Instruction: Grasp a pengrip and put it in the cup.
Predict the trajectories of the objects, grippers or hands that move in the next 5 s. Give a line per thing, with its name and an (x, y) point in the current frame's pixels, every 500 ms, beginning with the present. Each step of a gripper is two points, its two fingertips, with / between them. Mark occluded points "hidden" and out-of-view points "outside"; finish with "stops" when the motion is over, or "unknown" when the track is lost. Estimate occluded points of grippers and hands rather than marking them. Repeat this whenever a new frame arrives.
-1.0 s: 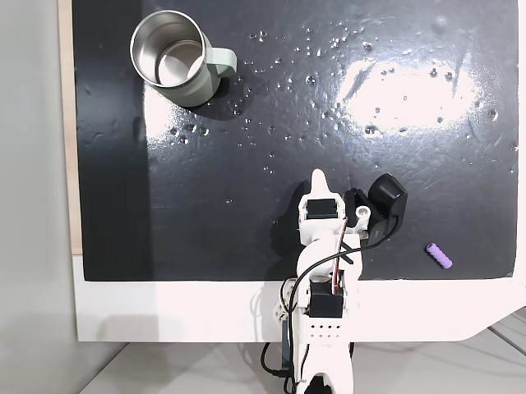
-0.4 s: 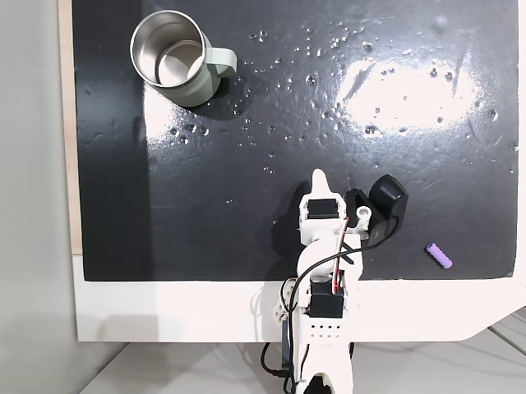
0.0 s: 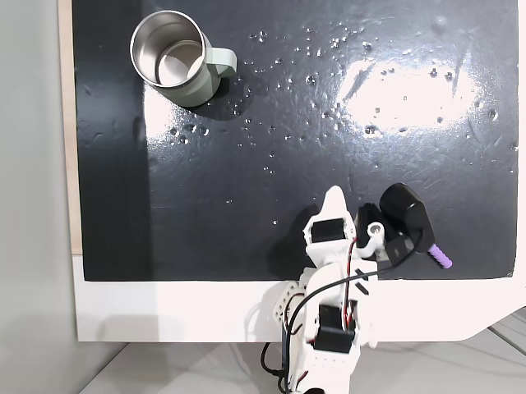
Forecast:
gripper: (345, 191)/(345, 191) (384, 212)/(384, 212) (413, 230)/(412, 230) (442, 254)/(436, 251) (450, 263)/(436, 263) (465, 255)/(432, 259) (449, 259)/(414, 267) (450, 263)/(416, 274) (455, 245)/(422, 258) (455, 249)/(428, 259) (455, 248)/(448, 250)

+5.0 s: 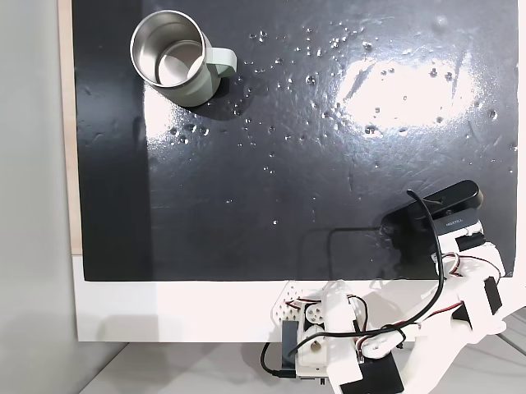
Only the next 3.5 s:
gripper: (455, 248)/(448, 250) (448, 239)/(447, 239) (442, 193)/(441, 193) (402, 123)/(402, 122) (311, 73)/(310, 72) (239, 41)/(239, 39) (167, 24)/(166, 22) (140, 48)/(139, 47)

